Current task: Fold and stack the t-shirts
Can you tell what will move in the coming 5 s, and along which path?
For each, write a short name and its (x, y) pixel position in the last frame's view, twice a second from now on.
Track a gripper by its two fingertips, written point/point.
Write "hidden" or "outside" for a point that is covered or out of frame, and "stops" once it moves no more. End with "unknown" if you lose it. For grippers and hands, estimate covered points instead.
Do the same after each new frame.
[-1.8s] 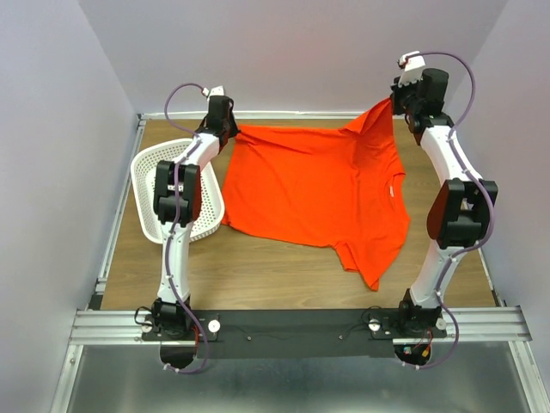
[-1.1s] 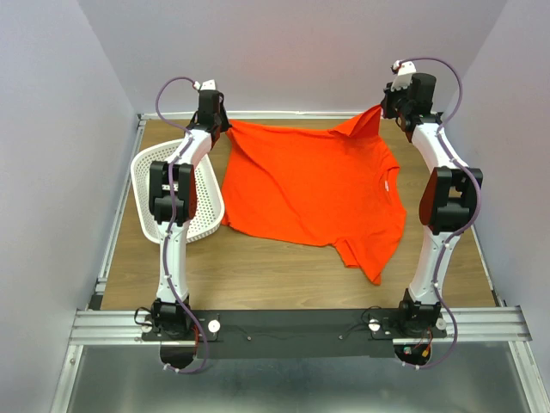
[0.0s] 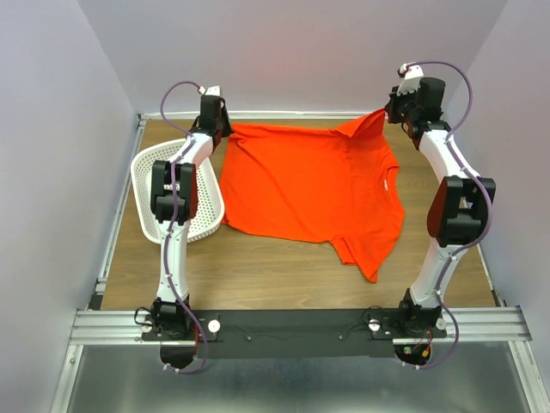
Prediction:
orange t-shirt: (319, 187) (319, 191) (319, 194) (319, 197) (319, 199) (320, 153) (268, 184) (245, 197) (235, 202) stops
robot's left gripper: (225, 128)/(225, 128) (225, 134)/(225, 134) (223, 138)/(223, 138) (222, 143)/(222, 143) (223, 144)/(223, 144) (208, 82)/(208, 82) (157, 59)/(157, 59) (226, 107)/(226, 107) (228, 97)/(228, 97) (207, 115)/(207, 115) (203, 122)/(203, 122)
robot's right gripper: (385, 107)/(385, 107) (388, 116)/(388, 116) (391, 125)/(391, 125) (392, 135)/(392, 135) (395, 136)/(395, 136) (447, 62)/(447, 62) outside (379, 150)/(389, 138) (281, 279)/(274, 260) (224, 274)/(223, 258) (211, 268)/(213, 253)

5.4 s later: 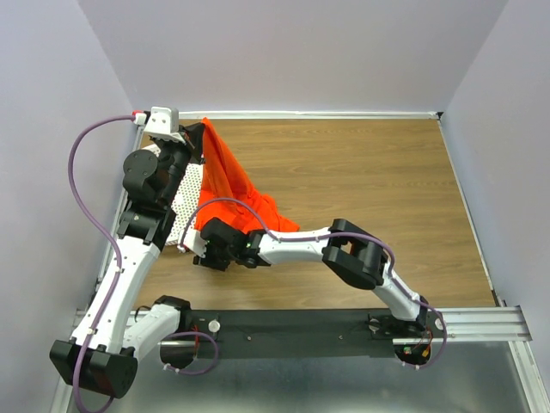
orange t-shirt: (236, 205) (234, 206) (232, 207) (233, 208) (233, 210) (233, 211) (233, 211) (233, 211) (243, 201) (301, 148) (336, 158)
robot's left gripper: (202, 123)/(202, 123) (201, 123)/(201, 123) (200, 123)/(200, 123) (199, 122)/(199, 122) (200, 124)/(200, 124) (201, 125)/(201, 125) (203, 125)/(203, 125) (203, 125)/(203, 125) (203, 126)/(203, 126) (184, 61)/(184, 61) (59, 170)/(59, 170)
robot's right gripper: (208, 264)/(210, 253) (211, 255)/(211, 255) (223, 260)/(223, 260) (236, 260)/(236, 260) (243, 299)/(240, 290) (245, 299)/(240, 286) (245, 294)/(241, 283) (240, 288)/(239, 286) (261, 231)/(261, 231) (379, 43)/(379, 43) outside

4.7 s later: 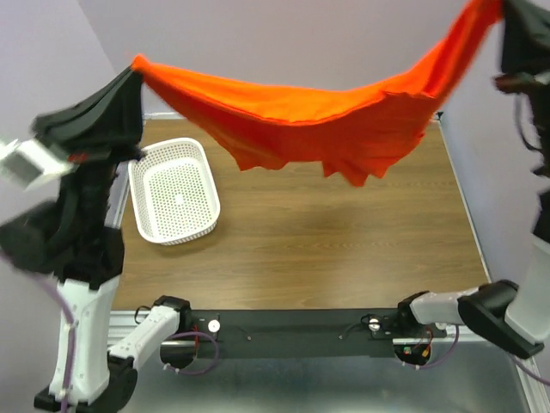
orange t-shirt: (335, 116) (337, 186) (323, 196) (303, 182) (303, 178) (339, 119) (354, 146) (346, 195) (331, 194) (332, 192) (339, 180)
robot's left gripper: (131, 64)/(131, 64) (148, 98)/(148, 98) (250, 101)/(250, 101) (251, 120)/(251, 120) (246, 119)/(246, 119) (217, 68)/(217, 68) (221, 89)/(221, 89) (241, 124)/(241, 124) (247, 133)/(247, 133) (242, 141)/(242, 141) (221, 113)/(221, 113)
robot's right gripper: outside outside (397, 109)/(397, 109) (378, 127)/(378, 127) (379, 121)/(379, 121) (480, 13)/(480, 13) outside (375, 92)/(375, 92) (364, 125)/(364, 125) (371, 121)/(371, 121) (462, 38)/(462, 38)

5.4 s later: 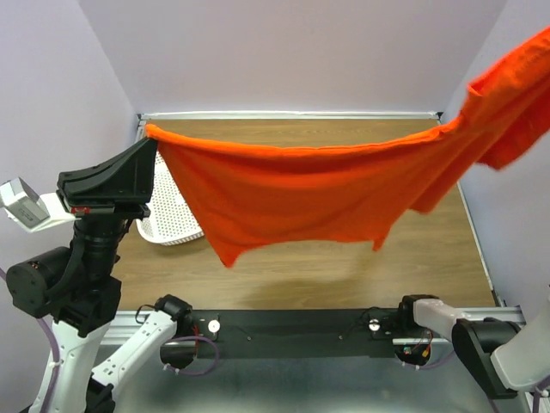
orange t-shirt: (344, 170) (345, 220) (334, 218) (322, 211) (316, 209) (316, 211) stops
robot's left gripper: (153, 133)/(153, 133) (237, 122)/(237, 122) (246, 137)/(246, 137) (239, 126)/(239, 126) (239, 128)/(239, 128) (233, 139)/(233, 139) (228, 138)/(228, 138) (227, 138)/(227, 138) (226, 136)/(226, 136) (226, 141)/(226, 141) (225, 142)/(225, 142)
robot's right gripper: outside (423, 73)/(423, 73) (365, 141)/(365, 141) (368, 128)/(368, 128) (373, 131)/(373, 131) (376, 142)/(376, 142) (388, 146)/(388, 146) (392, 148)/(392, 148) (395, 151)/(395, 151) (394, 156)/(394, 156) (394, 157)/(394, 157)

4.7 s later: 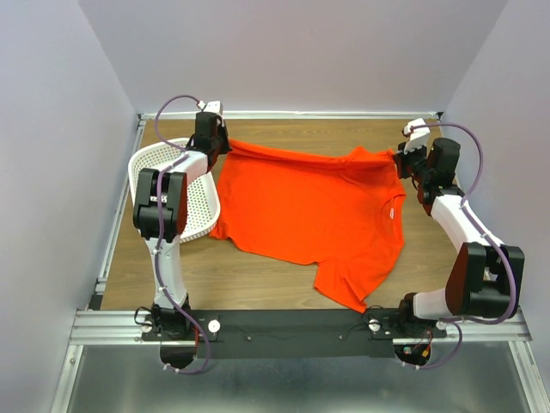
robot's left gripper: (226, 142)/(226, 142) (225, 141)/(225, 141) (224, 143)/(224, 143) (224, 145)/(224, 145) (224, 142)/(224, 142) (222, 141)/(222, 141) (220, 151)/(223, 151) (202, 123)/(217, 121) (193, 125)/(210, 123) (188, 146)/(206, 146) (182, 159)/(201, 160)
robot's right gripper: (394, 156)/(394, 156) (393, 159)/(393, 159) (395, 159)/(395, 159) (394, 162)/(394, 162) (393, 165)/(393, 165) (393, 167)/(393, 167) (391, 174)/(391, 174) (388, 185)/(388, 185) (387, 191)/(387, 191) (380, 216)/(395, 205) (368, 195)/(378, 190)

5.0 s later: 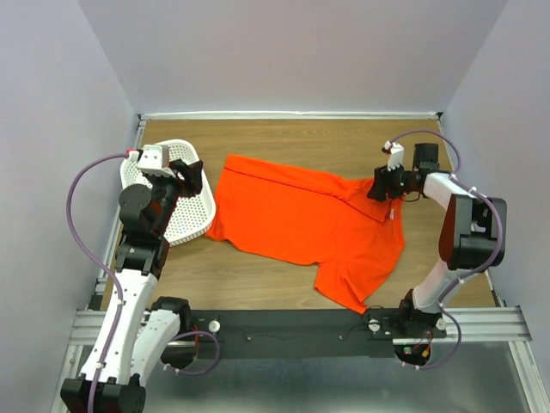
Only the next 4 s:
robot's left gripper: (182, 159)/(201, 160) (182, 159)/(201, 160) (182, 159)/(201, 161) (183, 159)/(202, 161) (184, 160)/(202, 161) (206, 167)/(222, 169) (222, 150)/(235, 149) (224, 156)/(233, 157) (226, 160)/(232, 161)
robot's right gripper: (368, 195)/(378, 190) (366, 203)/(374, 200) (366, 209)/(372, 206) (367, 210)/(367, 210) (357, 228)/(360, 222) (331, 201)/(336, 196) (321, 196)/(327, 190) stops

